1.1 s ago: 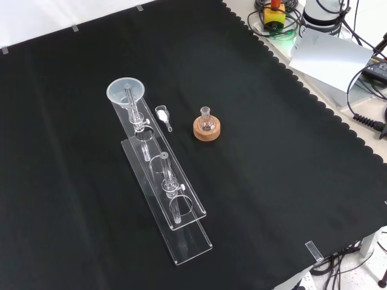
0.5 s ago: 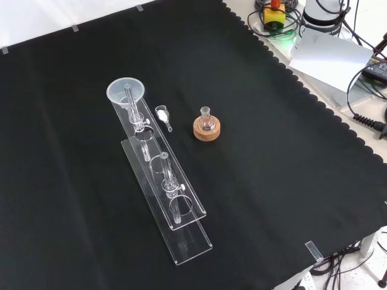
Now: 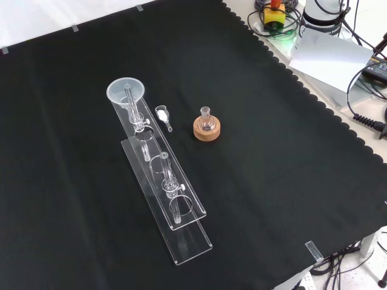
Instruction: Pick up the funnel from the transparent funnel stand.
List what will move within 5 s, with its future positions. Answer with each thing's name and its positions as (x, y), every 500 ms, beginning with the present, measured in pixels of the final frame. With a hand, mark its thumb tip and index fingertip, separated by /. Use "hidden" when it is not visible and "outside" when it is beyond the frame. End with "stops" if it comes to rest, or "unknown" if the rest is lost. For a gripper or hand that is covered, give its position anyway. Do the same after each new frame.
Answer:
white robot hand: outside outside outside outside outside (155, 68)/(98, 67) (155, 80)/(98, 82) (155, 89)/(95, 92) (155, 93)/(95, 96) (155, 97)/(95, 101) (155, 97)/(96, 105)

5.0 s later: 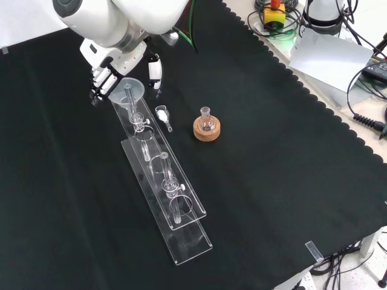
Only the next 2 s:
translucent plastic funnel: (126, 95) (126, 95) (128, 91) (129, 67) (129, 39)
white robot hand: (155, 97)/(96, 105) (154, 96)/(99, 105) (156, 92)/(102, 99) (155, 71)/(101, 73) (154, 46)/(99, 43)

